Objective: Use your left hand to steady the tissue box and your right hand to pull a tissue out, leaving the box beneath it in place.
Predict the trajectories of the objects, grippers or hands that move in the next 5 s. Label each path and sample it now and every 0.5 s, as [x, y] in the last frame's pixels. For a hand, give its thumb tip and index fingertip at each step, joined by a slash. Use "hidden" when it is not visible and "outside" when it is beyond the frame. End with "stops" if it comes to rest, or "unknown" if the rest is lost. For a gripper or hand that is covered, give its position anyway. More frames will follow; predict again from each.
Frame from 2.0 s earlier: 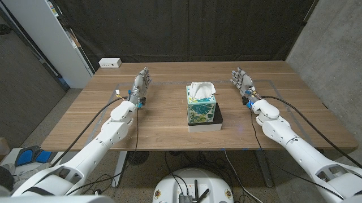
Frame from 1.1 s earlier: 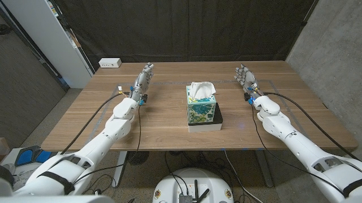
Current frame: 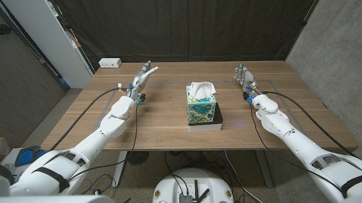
left robot hand: [158, 68]/[150, 61] [159, 70]/[150, 64] [160, 73]/[152, 66] [162, 77]/[153, 69] [163, 80]/[155, 70] [165, 82]/[156, 72] [166, 86]/[157, 74] [166, 89]/[158, 77] [167, 93]/[159, 80] [168, 97]/[161, 83] [169, 100]/[163, 85]

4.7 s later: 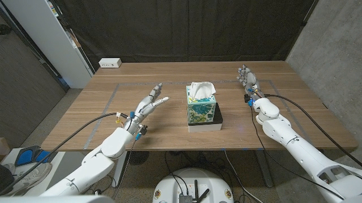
left robot hand: [169, 98]/[162, 83] [170, 102]/[163, 86] [171, 105]/[165, 89] [173, 108]/[168, 91] [175, 109]/[171, 92] [179, 109]/[177, 92] [183, 108]/[182, 92] [186, 108]/[185, 91] [190, 108]/[188, 91] [193, 109]/[190, 91] [196, 110]/[192, 92]

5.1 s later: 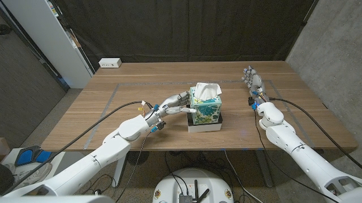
green floral tissue box: [205, 105] [205, 103] [204, 100] [203, 98] [202, 95] stops
white tissue: [207, 91] [207, 88] [206, 85] [205, 82] [204, 78] stops
left robot hand: [196, 111]/[192, 92] [195, 108]/[192, 89] [195, 105]/[191, 86] [193, 102]/[190, 82] [191, 99]/[188, 79] stops
right robot hand: [249, 66]/[244, 70] [250, 66]/[245, 70] [251, 67]/[245, 71] [251, 67]/[246, 71] [252, 67]/[246, 71] [253, 69]/[247, 72] [254, 71]/[249, 75] [257, 74]/[251, 78] [259, 77]/[254, 81] [262, 81]/[256, 84] [265, 84]/[259, 87]

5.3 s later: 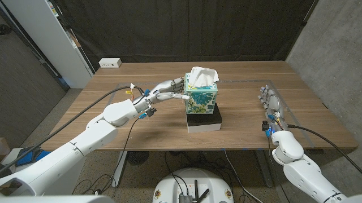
right robot hand: [267, 86]/[261, 89] [269, 88]/[264, 91] [272, 91]/[266, 93] [273, 92]/[268, 94] [273, 89]/[268, 92] [274, 85]/[267, 88] [275, 79]/[268, 83] [277, 74]/[269, 79] [281, 68]/[272, 75] [284, 64]/[275, 70] [283, 61]/[275, 67]

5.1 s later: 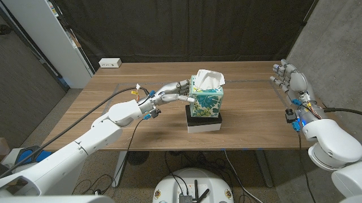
right robot hand: [283, 60]/[274, 66] [274, 59]/[271, 61] [266, 58]/[268, 55] [260, 57]/[265, 51] [257, 56]/[264, 48] [248, 57]/[255, 47] [238, 57]/[246, 46] [229, 58]/[237, 47] [221, 60]/[228, 51] [215, 62]/[221, 55] [212, 64]/[217, 58]

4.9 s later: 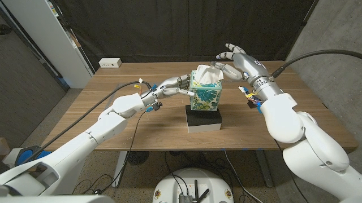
white tissue: [208, 74] [208, 73] [209, 73] [208, 73] [208, 73] [210, 72] [211, 70] [211, 67] [212, 65] [213, 63] [214, 61]
right robot hand: [212, 63]/[217, 57] [212, 66]/[219, 60] [212, 68]/[220, 63] [214, 71]/[221, 67] [218, 74]/[221, 70] [222, 70]/[225, 65] [225, 65]/[228, 60] [226, 59]/[230, 53] [229, 52]/[232, 47] [231, 46]/[234, 40] [234, 41]/[236, 35]

